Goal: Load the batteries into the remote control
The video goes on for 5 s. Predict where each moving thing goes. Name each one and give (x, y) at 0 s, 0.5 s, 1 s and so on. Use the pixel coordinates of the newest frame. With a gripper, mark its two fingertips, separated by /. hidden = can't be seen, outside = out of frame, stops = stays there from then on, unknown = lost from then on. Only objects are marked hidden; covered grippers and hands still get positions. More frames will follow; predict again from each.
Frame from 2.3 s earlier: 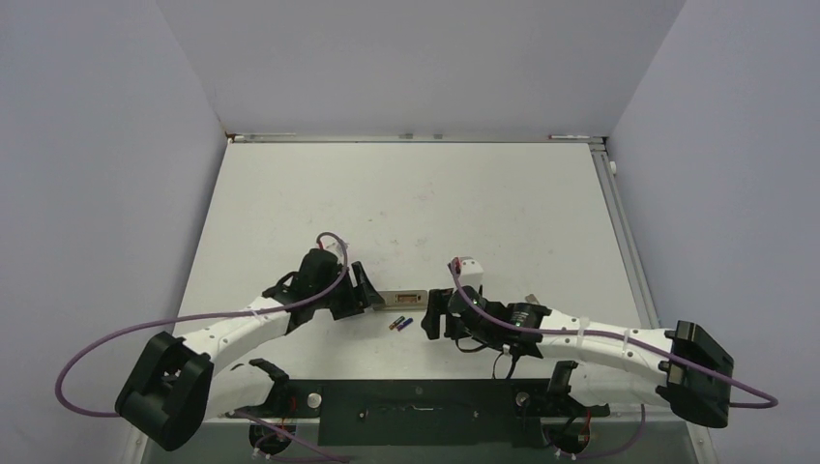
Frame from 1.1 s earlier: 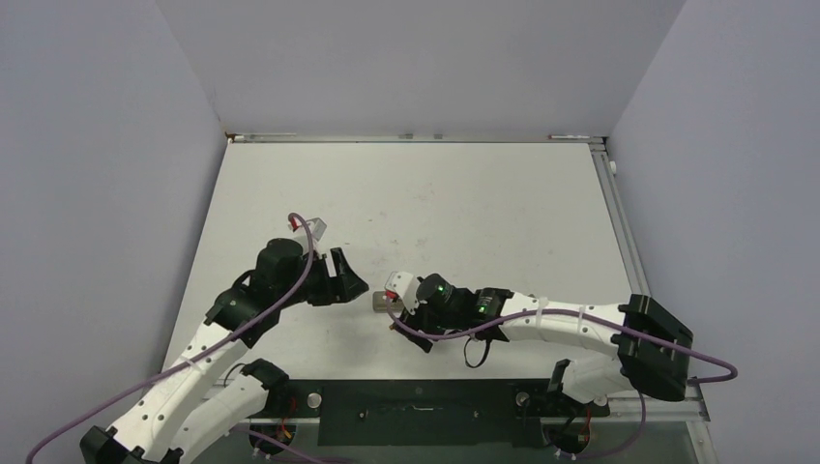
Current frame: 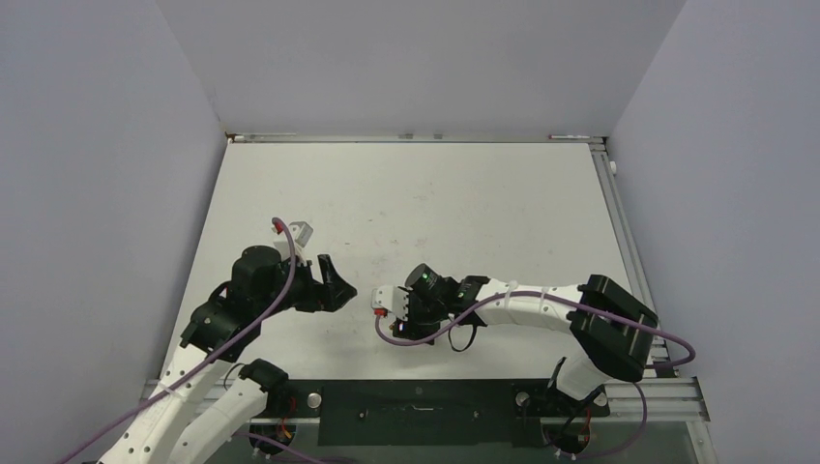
robot's left gripper: (328, 287)/(355, 289) (328, 285)/(354, 286) (326, 282)/(352, 282) (326, 282)/(352, 282) (325, 282)/(351, 282) (325, 282)/(351, 282) (326, 284)/(352, 283) (332, 285)/(357, 282) (340, 285)/(363, 277) (347, 289)/(368, 278) (354, 297)/(372, 286)
robot's right gripper: (411, 337)/(412, 314) (409, 334)/(410, 314) (408, 334)/(408, 315) (406, 332)/(406, 317) (405, 333)/(405, 325) (410, 337)/(411, 332) (418, 330)/(418, 325) (419, 313)/(420, 307) (419, 300)/(419, 294) stops

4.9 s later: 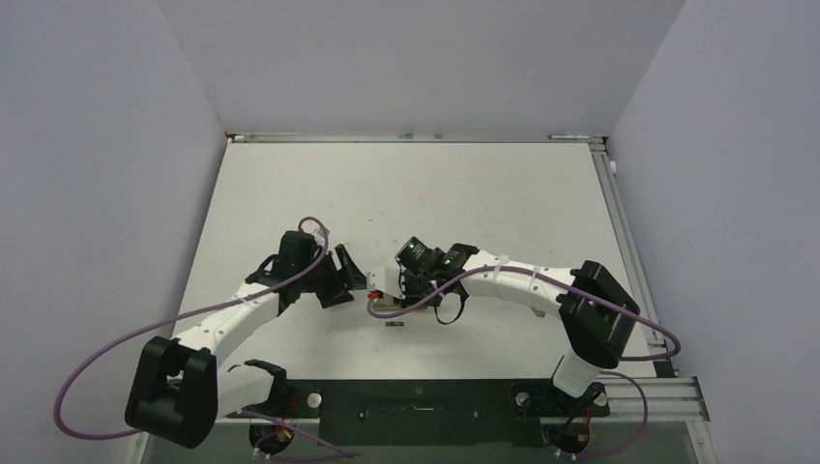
robot's right gripper: (420, 302)/(420, 297) (417, 302)/(417, 296) (416, 299)/(416, 294) (414, 300)/(414, 295) (413, 301)/(412, 295) (412, 301)/(411, 294) (412, 301)/(411, 295) (412, 302)/(411, 294) (412, 301)/(412, 293) (412, 287)/(413, 277) (413, 282)/(419, 273)

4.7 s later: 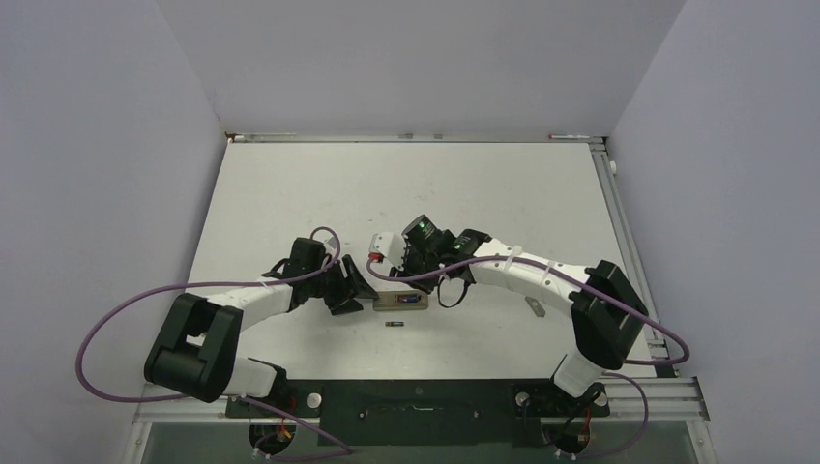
robot's right gripper: (413, 286)/(415, 276) (418, 280)/(427, 273) (420, 283)/(430, 280) (417, 288)/(426, 286) (415, 293)/(423, 291) (413, 295)/(420, 294) (412, 296)/(419, 295) (413, 296)/(418, 296) (413, 297)/(417, 296) (413, 297)/(417, 296) (404, 303)/(409, 302)

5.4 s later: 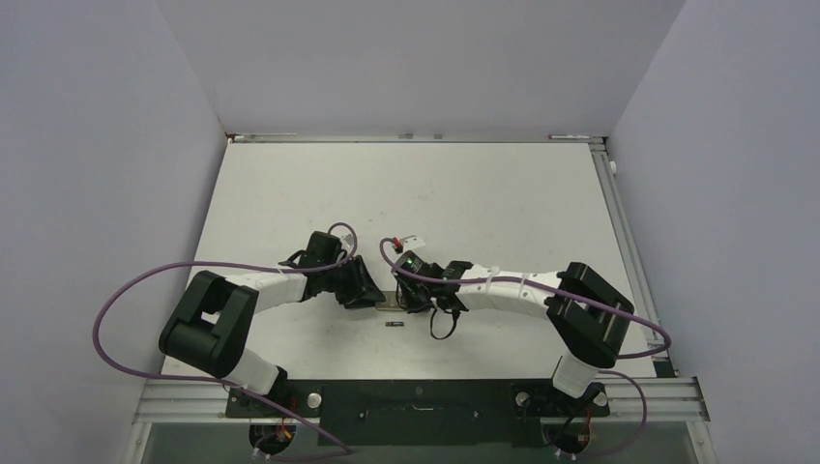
beige remote control: (402, 300) (402, 300) (405, 301) (406, 301) (407, 301) (408, 302) (413, 305) (421, 310) stops
robot's left gripper: (376, 302)/(384, 297) (372, 303)/(384, 297) (378, 313)/(392, 307) (380, 312)/(394, 306) (385, 304)/(398, 299) (393, 293)/(405, 288) (404, 293)/(417, 289) (422, 296)/(435, 294) (431, 300)/(444, 300) (417, 286)/(434, 286) (386, 282)/(404, 282)
robot's right gripper: (407, 304)/(414, 302) (416, 299)/(427, 295) (427, 283)/(440, 278) (434, 277)/(438, 276) (430, 291)/(433, 289) (422, 312)/(426, 310) (422, 312)/(426, 310) (435, 305)/(440, 303) (442, 307)/(453, 302) (442, 302)/(458, 292) (437, 297)/(456, 286)

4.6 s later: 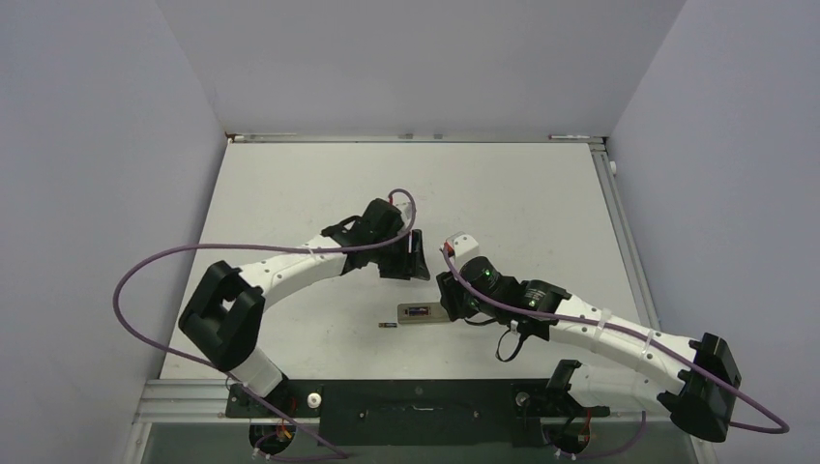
dark battery with copper end: (388, 326) (388, 326) (388, 326) (388, 326) (388, 326) (389, 330) (389, 335) (393, 338) (397, 342) stops
robot's left gripper: (411, 277)/(428, 277) (381, 289)/(399, 289) (374, 307)/(390, 306) (384, 307)/(390, 307) (382, 315)/(383, 315) (387, 319)/(388, 319) (388, 328)/(390, 328) (387, 335)/(389, 335) (394, 348)/(396, 348) (402, 349)/(404, 349) (389, 345)/(392, 345)
robot's right gripper: (443, 301)/(459, 291) (435, 298)/(451, 289) (423, 308)/(433, 302) (423, 313)/(429, 309) (422, 314)/(428, 311) (424, 318)/(429, 315) (424, 325)/(429, 322) (423, 328)/(428, 324) (420, 332)/(428, 327) (418, 335)/(429, 328) (418, 339)/(431, 330)

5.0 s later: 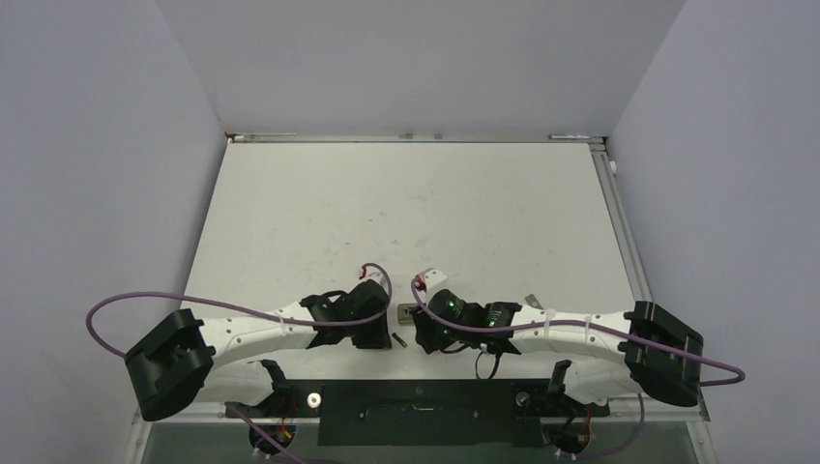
robot's left gripper: (388, 344)/(390, 344) (369, 326)/(377, 325) (355, 322)/(368, 320) (355, 325)/(367, 323) (355, 326)/(367, 323) (354, 327)/(367, 325) (357, 327)/(370, 325) (362, 321)/(375, 318) (364, 318)/(380, 313) stops
robot's right gripper: (417, 339)/(430, 331) (404, 346)/(417, 337) (397, 350)/(408, 340) (399, 349)/(408, 341) (398, 347)/(403, 342) (401, 345)/(405, 342) (409, 340)/(413, 335) (431, 311)/(434, 306) (435, 303)/(436, 297) (434, 305)/(434, 300) (430, 313)/(430, 308)

